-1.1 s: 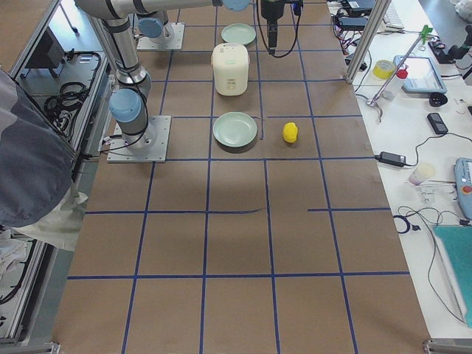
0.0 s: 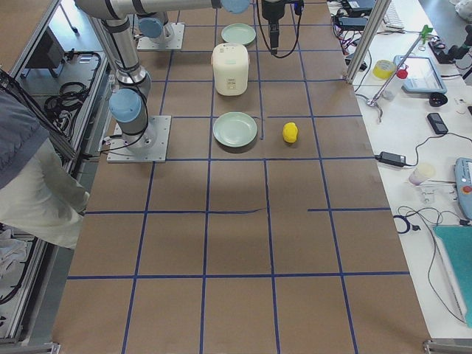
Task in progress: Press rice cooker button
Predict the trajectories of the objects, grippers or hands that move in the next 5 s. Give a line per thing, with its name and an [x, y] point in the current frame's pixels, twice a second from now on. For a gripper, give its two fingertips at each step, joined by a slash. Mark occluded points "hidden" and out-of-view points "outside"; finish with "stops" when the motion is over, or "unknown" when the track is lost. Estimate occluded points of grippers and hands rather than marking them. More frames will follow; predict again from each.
cream rice cooker: [230, 69] [230, 69] [230, 69] [230, 69] [230, 69] [230, 69] [230, 69] [230, 69] [230, 64] [230, 56] [230, 54]
black robot gripper: [274, 55]/[274, 53] [274, 55]/[274, 53] [273, 55]/[273, 53] [269, 54]/[269, 53] [260, 53]/[260, 52] [246, 56]/[246, 54] [237, 60]/[237, 59] [234, 63]/[234, 62] [243, 60]/[243, 58] [257, 54]/[257, 52] [264, 54]/[264, 53]

